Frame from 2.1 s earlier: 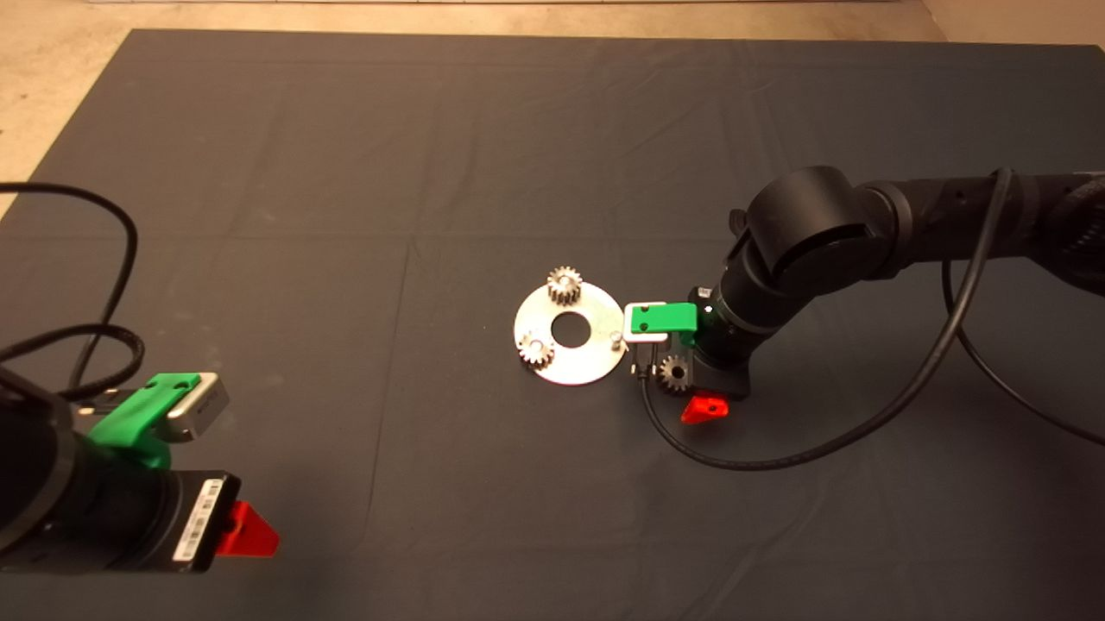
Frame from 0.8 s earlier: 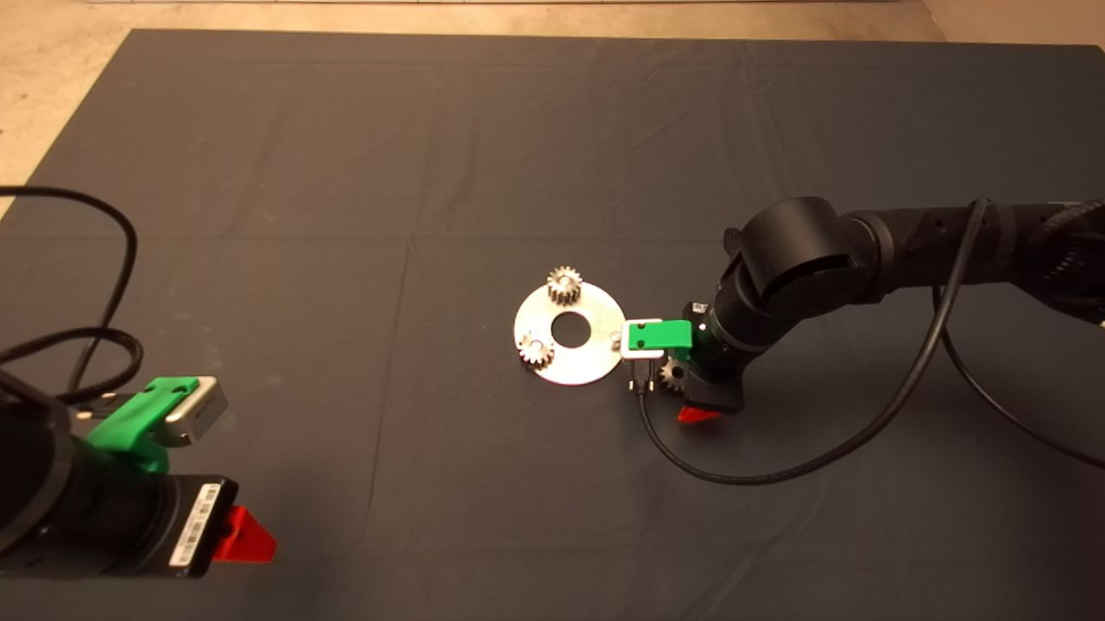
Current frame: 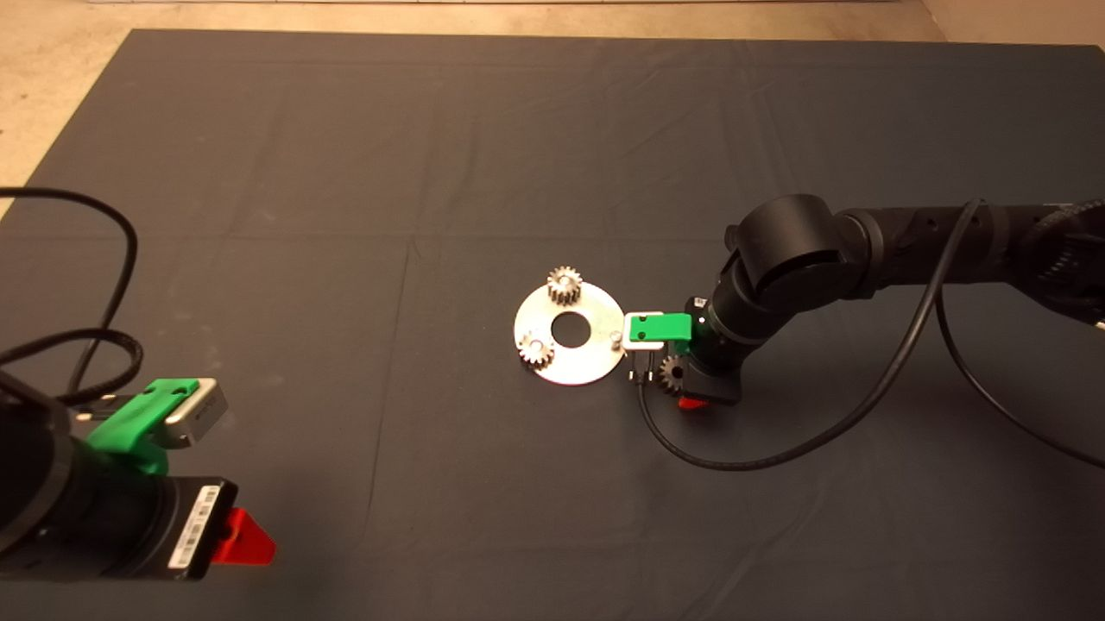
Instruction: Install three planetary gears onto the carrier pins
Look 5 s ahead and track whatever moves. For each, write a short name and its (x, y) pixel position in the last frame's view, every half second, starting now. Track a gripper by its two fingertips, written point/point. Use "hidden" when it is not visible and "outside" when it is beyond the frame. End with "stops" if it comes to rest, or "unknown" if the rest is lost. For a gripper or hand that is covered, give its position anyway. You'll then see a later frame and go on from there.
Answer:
small silver gear: (675, 373) (675, 373) (675, 373) (675, 373) (675, 373) (670, 364) (664, 351) (656, 340) (638, 337) (631, 332) (626, 331)
robot's right gripper: (681, 397)/(682, 356) (681, 394)/(682, 359) (680, 392)/(681, 363) (679, 390)/(680, 363) (679, 389)/(680, 363) (681, 359)/(682, 332) (677, 350)/(677, 323) (665, 358)/(664, 330) (644, 356)/(644, 328) (641, 346)/(643, 320) (638, 347)/(639, 321)

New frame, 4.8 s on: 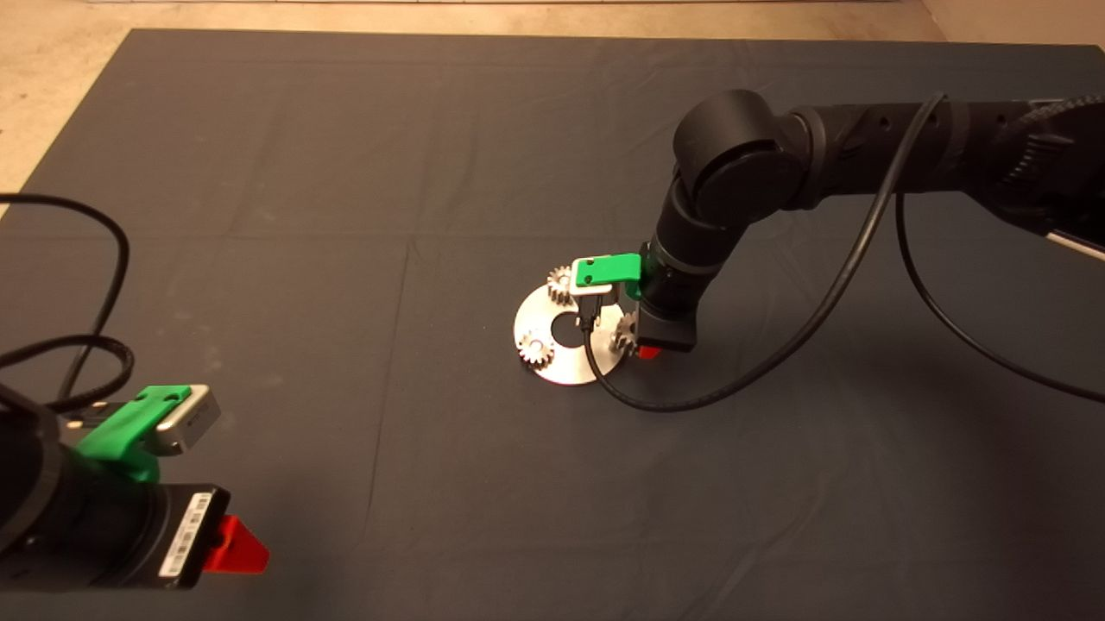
robot's right gripper: (640, 347)/(641, 321) (627, 344)/(628, 318) (618, 340)/(621, 314) (619, 336)/(621, 311) (618, 342)/(620, 318) stops

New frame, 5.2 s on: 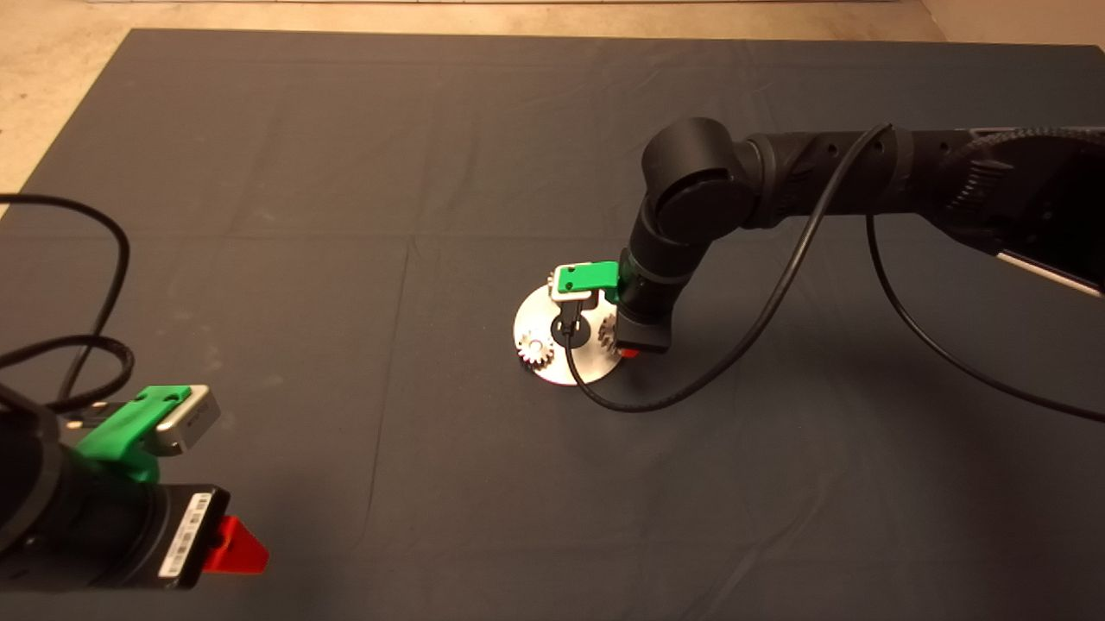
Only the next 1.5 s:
robot's right gripper: (622, 346)/(624, 321) (622, 347)/(624, 320) (625, 348)/(627, 316) (771, 216)/(781, 168)

